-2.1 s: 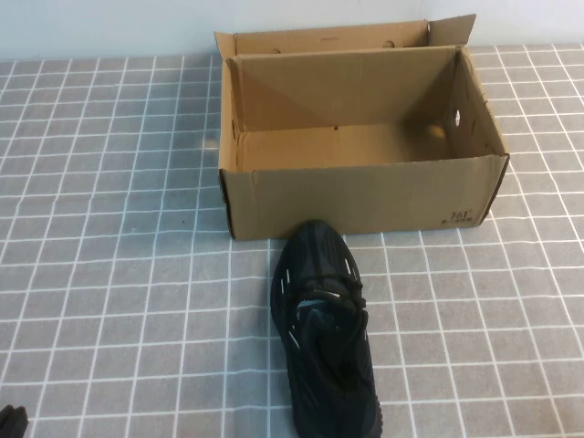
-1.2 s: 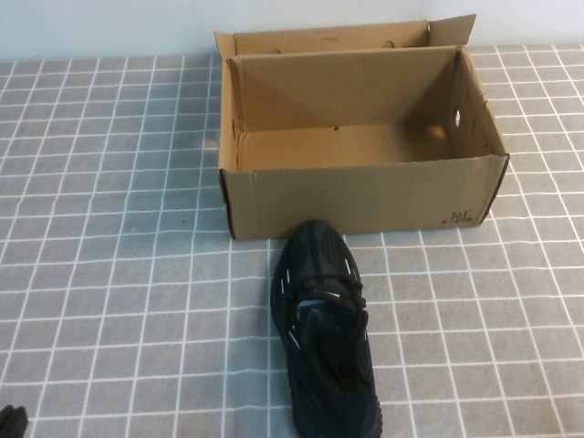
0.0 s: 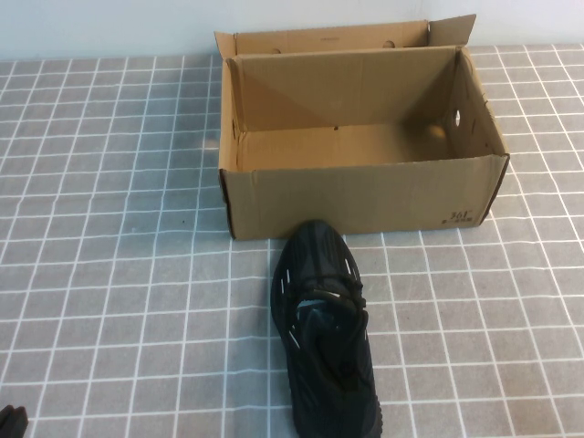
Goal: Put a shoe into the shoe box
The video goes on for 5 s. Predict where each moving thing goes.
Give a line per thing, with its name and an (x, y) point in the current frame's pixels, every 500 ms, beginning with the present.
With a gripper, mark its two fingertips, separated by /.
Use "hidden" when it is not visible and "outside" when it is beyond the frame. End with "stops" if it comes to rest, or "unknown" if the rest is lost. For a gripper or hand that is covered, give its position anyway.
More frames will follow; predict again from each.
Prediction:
black shoe: (326, 335) (326, 335) (326, 335) (326, 335) (326, 335) (326, 335) (336, 345) (350, 318) (367, 268) (349, 264) (328, 259)
robot's right gripper: outside outside outside (435, 305)/(435, 305) (325, 325)/(331, 286) (320, 322)/(326, 285) (324, 316)/(324, 312) (362, 275)/(362, 273) (376, 178)/(376, 176) (348, 196)/(349, 193) (341, 181)/(342, 179)

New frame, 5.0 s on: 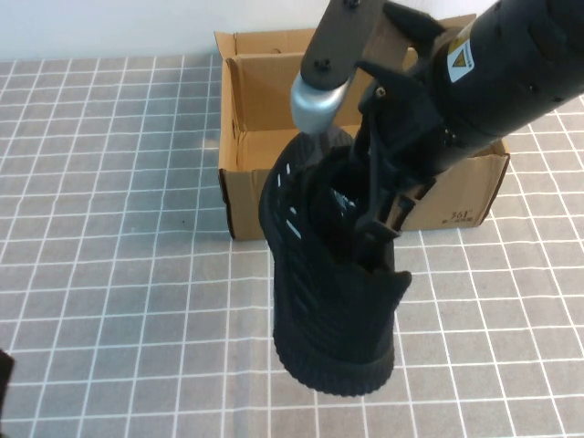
black shoe: (329, 263) (304, 199) (307, 150) (331, 140) (323, 142) (329, 132) (326, 133) (337, 121) (346, 108) (344, 103) (320, 108)
robot's right gripper: (341, 184)/(341, 183) (326, 105)/(327, 103) (329, 78)/(330, 77) (336, 74)/(337, 73) (339, 61)/(340, 60) (337, 62)/(338, 61) (329, 69)/(331, 69) (330, 72)/(331, 71) (331, 72)/(332, 71) (333, 76)/(334, 75) (323, 74)/(347, 63)

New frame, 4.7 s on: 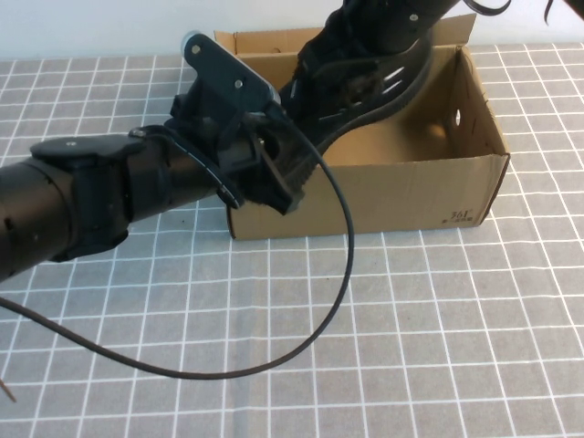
black shoe: (339, 103) (308, 111) (323, 106) (339, 101) (354, 96) (350, 110) (347, 125) (341, 130) (338, 135) stops
robot's right gripper: (327, 79)/(336, 75) (344, 39)/(366, 28) outside outside outside outside outside outside outside stops

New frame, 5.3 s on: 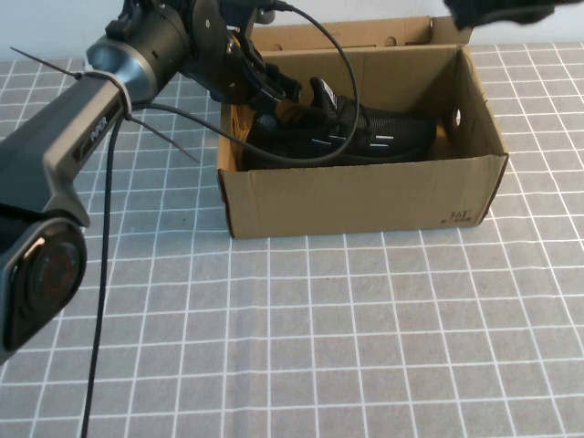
black shoe: (338, 135) (338, 135) (335, 136) (336, 134) (343, 129) (349, 127) (352, 128) stops
cardboard shoe box: (359, 132) (359, 132) (355, 132) (355, 131) (364, 130) (371, 131) (375, 131) (379, 131) stops
robot's right gripper: (467, 18)/(467, 18) (465, 35)/(465, 35) (464, 35)/(465, 35) (462, 37)/(462, 36) (461, 37)/(462, 37) (461, 37)/(461, 37) (454, 40)/(454, 40) (457, 36)/(457, 36) (579, 22)/(579, 22) outside outside

